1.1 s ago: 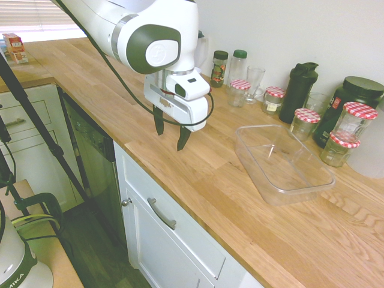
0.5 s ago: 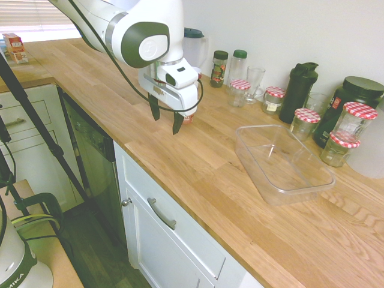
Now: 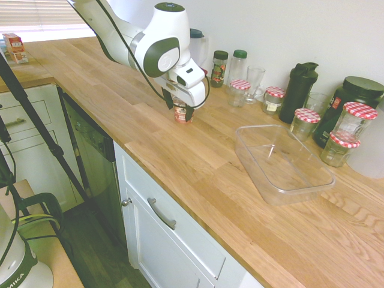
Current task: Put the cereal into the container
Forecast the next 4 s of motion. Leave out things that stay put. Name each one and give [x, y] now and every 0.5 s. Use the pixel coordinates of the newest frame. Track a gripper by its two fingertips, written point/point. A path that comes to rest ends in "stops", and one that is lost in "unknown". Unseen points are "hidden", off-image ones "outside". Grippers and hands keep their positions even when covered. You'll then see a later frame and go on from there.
red and white cereal cup: [184, 111] [185, 110] [186, 109] [187, 107] [214, 101] [263, 116] [271, 153] [272, 161] [272, 161]
gripper: [187, 119]/[171, 107] [192, 115]/[175, 106] [195, 113]/[178, 105] [194, 112]/[179, 105] [222, 90]/[206, 81] [278, 127]/[259, 113] [281, 162]/[263, 147] [281, 167]/[263, 152] [282, 170]/[262, 154]

